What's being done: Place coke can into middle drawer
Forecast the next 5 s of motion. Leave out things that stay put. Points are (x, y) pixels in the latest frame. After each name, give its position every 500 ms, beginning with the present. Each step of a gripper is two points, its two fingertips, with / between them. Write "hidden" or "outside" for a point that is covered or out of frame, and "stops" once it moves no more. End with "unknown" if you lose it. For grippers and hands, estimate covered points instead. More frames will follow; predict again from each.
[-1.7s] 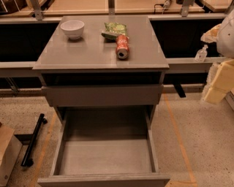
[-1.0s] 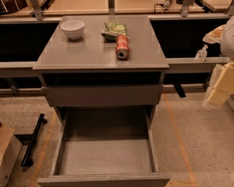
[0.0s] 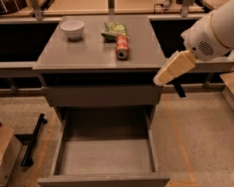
robot gripper: (157, 82)/(182, 35) (147, 78)/(173, 35) (138, 74)/(163, 36) (128, 70)/(154, 36) (120, 66)/(144, 35) (113, 61)/(136, 34) (108, 56)/(130, 33) (105, 54)/(126, 33) (106, 53)/(126, 34) (108, 53)/(124, 36) (112, 53)/(122, 37)

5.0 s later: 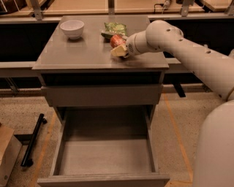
red coke can: (120, 46) (119, 52) (119, 58) (123, 70) (121, 70) (119, 92) (117, 111) (115, 123) (113, 125) (112, 129) (111, 133)
robot gripper: (112, 53)/(122, 37) (114, 60)/(124, 45) (116, 68)/(127, 53) (120, 81)/(131, 66) (118, 81)/(129, 66) (117, 103)/(127, 88) (116, 121)/(125, 106) (114, 133)/(123, 117) (112, 136)/(121, 119) (111, 139)/(119, 124) (110, 142)/(118, 128)

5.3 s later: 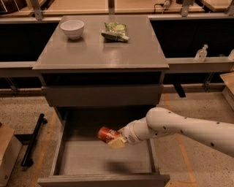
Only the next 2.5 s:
red coke can: (110, 136) (110, 140) (109, 145) (108, 151) (107, 160) (106, 168)
robot gripper: (109, 145)/(117, 131) (109, 147)/(116, 135) (108, 152)/(115, 140) (107, 158)/(115, 145) (107, 163)/(116, 147) (106, 167)/(118, 146)

